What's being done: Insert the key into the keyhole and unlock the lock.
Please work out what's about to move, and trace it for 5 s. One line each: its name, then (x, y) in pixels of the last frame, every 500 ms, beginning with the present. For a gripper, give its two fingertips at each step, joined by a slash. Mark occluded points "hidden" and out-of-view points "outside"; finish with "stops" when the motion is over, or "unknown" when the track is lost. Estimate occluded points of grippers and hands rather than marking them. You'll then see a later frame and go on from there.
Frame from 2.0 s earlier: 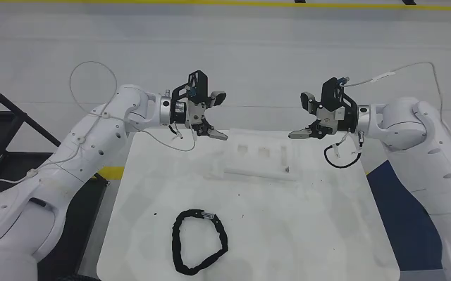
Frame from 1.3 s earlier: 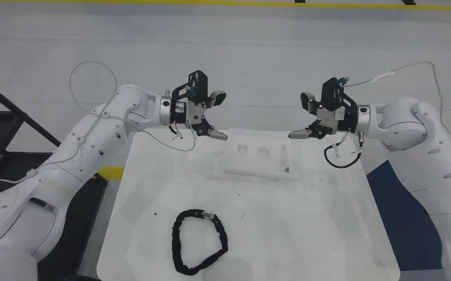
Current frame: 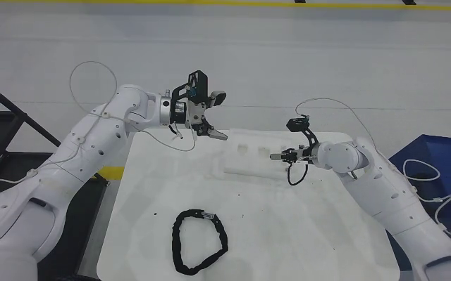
robot's right gripper: (268, 158)/(296, 153) (268, 157)/(296, 152) (270, 166)/(301, 163) (266, 169)/(298, 166) (275, 169)/(292, 169) (278, 170)/(288, 170) (281, 172)/(286, 172) (285, 169)/(286, 169) (287, 164)/(288, 164) (283, 165)/(284, 165) (283, 163)/(283, 164)

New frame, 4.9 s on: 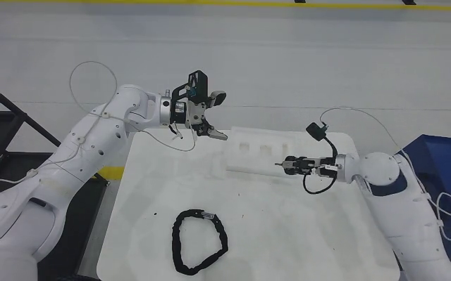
small silver key: (282, 164) (300, 159) (304, 157) stops
robot's left gripper: (225, 96)/(227, 141) (225, 96)/(227, 141) (225, 96)/(227, 141) (225, 96)/(227, 141) (219, 123)/(220, 164) (217, 152)/(211, 193) (211, 176)/(200, 214) (211, 178)/(200, 216) (211, 181)/(201, 221) (209, 193)/(196, 233) (211, 201)/(200, 232)
robot's right gripper: (281, 164)/(281, 165) (299, 159)/(299, 159) (304, 158)/(304, 159) stops

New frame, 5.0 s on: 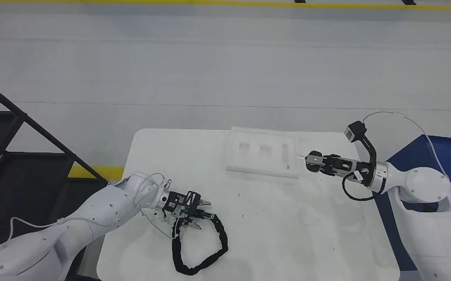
small silver key: (304, 157) (304, 157) (304, 157) (304, 157) (299, 169) (295, 183) (293, 181) (292, 180) (286, 189) (280, 189) (279, 185)
black chain lock: (199, 242) (199, 242) (199, 241) (202, 239) (216, 213) (232, 195) (232, 195) (233, 199) (247, 193) (256, 190) (257, 190)
robot's left gripper: (211, 201)/(200, 232) (211, 208)/(204, 228) (209, 214)/(209, 216) (219, 213)/(219, 214) (227, 197)/(227, 199) (242, 188)/(241, 189) (243, 187)/(242, 189) (246, 186)/(246, 187) (264, 178)/(264, 180) (269, 179)/(269, 181) (270, 177)/(270, 179)
robot's right gripper: (304, 158)/(304, 159) (304, 158)/(304, 159) (304, 158)/(304, 159) (304, 158)/(304, 159) (299, 167)/(299, 167) (294, 185)/(294, 185) (293, 183)/(293, 183) (291, 181)/(291, 181) (282, 194)/(283, 194) (274, 193)/(275, 193) (277, 185)/(278, 185)

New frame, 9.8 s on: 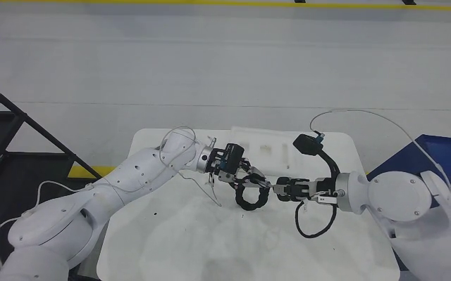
small silver key: (274, 187) (273, 187) (270, 185) (276, 180) (275, 175) (272, 170) (268, 165) (270, 165) (270, 165) (269, 169) (269, 172)
black chain lock: (252, 192) (252, 193) (252, 193) (253, 192) (251, 189) (249, 187) (246, 185) (247, 183) (247, 182) (248, 185) (247, 186)
robot's left gripper: (265, 183)/(265, 184) (266, 184)/(266, 186) (268, 185)/(267, 186) (268, 179)/(267, 180) (261, 172)/(261, 173) (254, 168)/(253, 169) (257, 167)/(257, 168) (258, 165)/(257, 166) (259, 166)/(259, 168) (261, 171)/(261, 172) (260, 175)/(260, 176)
robot's right gripper: (272, 189)/(272, 189) (270, 189)/(271, 188) (265, 187)/(274, 186) (266, 197)/(295, 171) (268, 202)/(293, 159) (267, 203)/(292, 160) (275, 198)/(291, 145) (268, 212)/(277, 156) (265, 213)/(272, 158) (262, 213)/(269, 158) (269, 208)/(274, 152)

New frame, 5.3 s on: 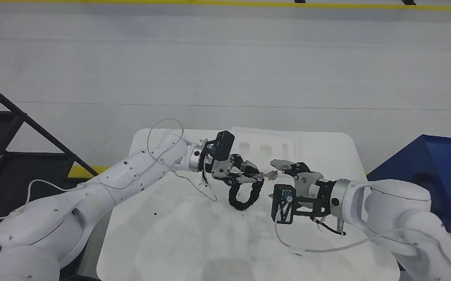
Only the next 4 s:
small silver key: (268, 175) (269, 178) (269, 181) (266, 185) (257, 190) (249, 195) stops
black chain lock: (245, 189) (246, 192) (247, 194) (247, 198) (244, 203) stops
robot's left gripper: (259, 176)/(259, 178) (260, 179)/(260, 181) (261, 182)/(261, 184) (262, 185)/(261, 187) (250, 184)/(250, 186) (238, 192)/(237, 195) (246, 156)/(238, 195) (233, 99)/(226, 148) (229, 79)/(228, 128)
robot's right gripper: (270, 199)/(274, 161) (268, 182)/(268, 180) (264, 185)/(265, 184) (266, 189)/(266, 189) (274, 210)/(288, 167) (279, 213)/(294, 166) (276, 209)/(284, 159) (287, 171)/(291, 122) (298, 148)/(302, 101)

